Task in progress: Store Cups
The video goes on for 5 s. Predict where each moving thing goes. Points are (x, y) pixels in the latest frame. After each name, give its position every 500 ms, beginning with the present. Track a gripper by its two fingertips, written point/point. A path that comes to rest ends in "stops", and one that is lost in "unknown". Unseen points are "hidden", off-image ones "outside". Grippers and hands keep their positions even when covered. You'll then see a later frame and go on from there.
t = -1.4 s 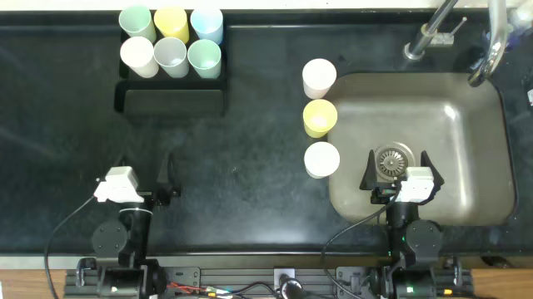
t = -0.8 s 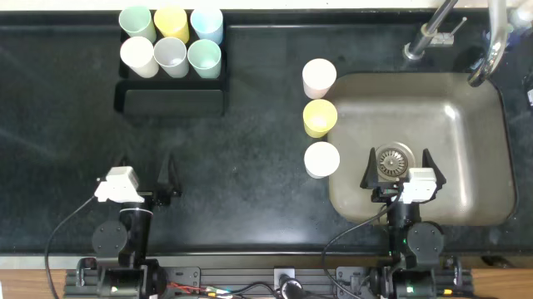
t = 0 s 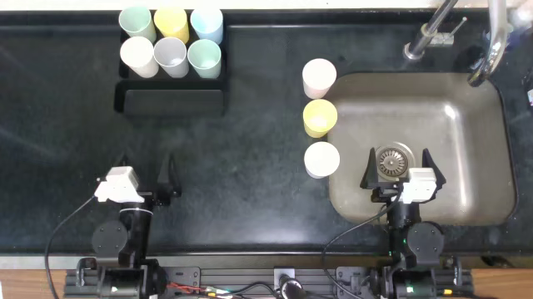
left gripper: (124, 154)/(169, 152) (124, 154)/(169, 152) (124, 154)/(169, 152) (124, 154)/(169, 152) (117, 151)/(164, 148) (121, 109)/(167, 105) (176, 48)/(218, 49) (252, 54)/(289, 63) (281, 68)/(314, 76) (298, 77)/(318, 83) (305, 81)/(309, 83)

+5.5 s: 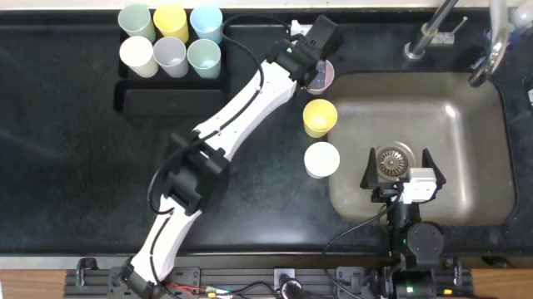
pink cup: (317, 76) (187, 35) (130, 48) (126, 78) (127, 80) (128, 82) (129, 84) (131, 87) stops
left gripper: (304, 79)/(307, 81) (174, 39)/(178, 41) (122, 56)/(126, 57) (122, 88)/(126, 89) (122, 89)/(126, 90) (122, 90)/(126, 90) (123, 91)/(127, 91) (124, 93)/(128, 93) (124, 95)/(130, 92) (128, 93)/(149, 84) (178, 68)/(216, 74)

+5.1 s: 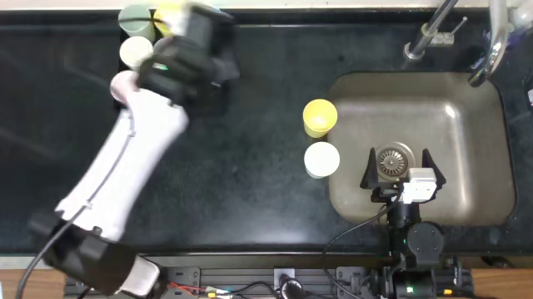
yellow cup: (320, 118) (320, 118) (320, 117) (319, 116) (319, 116) (278, 96) (175, 59) (162, 73) (162, 81) (164, 85) (166, 89)
left gripper: (185, 65)/(225, 73) (254, 95)/(287, 104) (290, 112)/(315, 119) (297, 115)/(312, 120) (304, 119)/(309, 120) (263, 101)/(268, 102) (162, 67)/(166, 68) (157, 86)/(161, 86) (158, 92)/(162, 92) (160, 95)/(164, 95) (161, 98)/(166, 98)

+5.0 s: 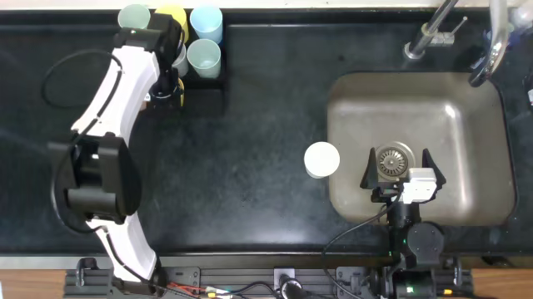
left gripper: (162, 98)/(166, 98) (162, 99)/(167, 99) (162, 98)/(167, 98) (162, 98)/(167, 98) (162, 98)/(167, 98) (159, 105)/(169, 90) (157, 101)/(167, 71) (111, 76)/(133, 45) (73, 2)/(120, 0) (92, 93)/(152, 101) (115, 135)/(167, 138)

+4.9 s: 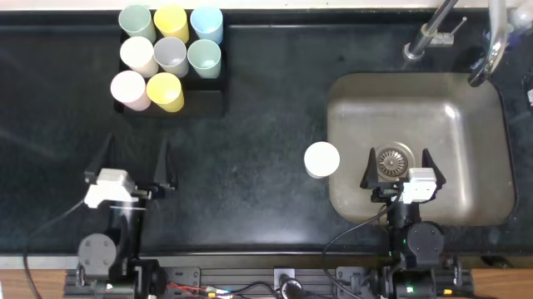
left gripper: (112, 132)/(166, 136) (124, 145)/(173, 146) (120, 150)/(165, 145) (128, 152)/(174, 150) (132, 152)/(179, 152) stops
right gripper: (372, 147)/(426, 149) (372, 147)/(426, 149) (372, 147)/(426, 149) (372, 147)/(426, 149) (372, 147)/(426, 149) (372, 147)/(426, 149) (372, 147)/(426, 149) (372, 147)/(426, 149) (375, 146)/(426, 149) (390, 142)/(443, 151) (379, 158)/(426, 162)

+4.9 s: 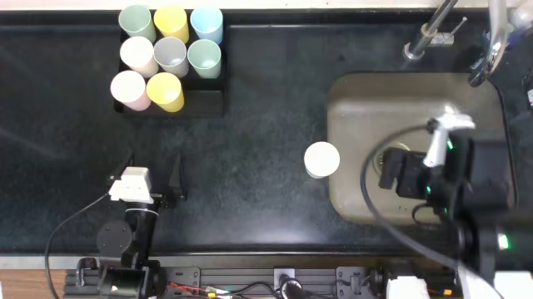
white cup: (321, 159) (321, 159) (321, 159) (321, 159) (319, 140) (317, 121) (300, 97) (233, 68) (209, 90) (208, 83) (214, 88)
right gripper: (383, 158)/(431, 163) (365, 157)/(405, 159) (346, 157)/(379, 156) (327, 156)/(353, 153) (327, 136)/(345, 134) (326, 116)/(336, 114) (311, 91)/(315, 90) (247, 61)/(251, 59) (219, 84)/(223, 83) (217, 81)/(221, 78) (222, 86)/(226, 83)

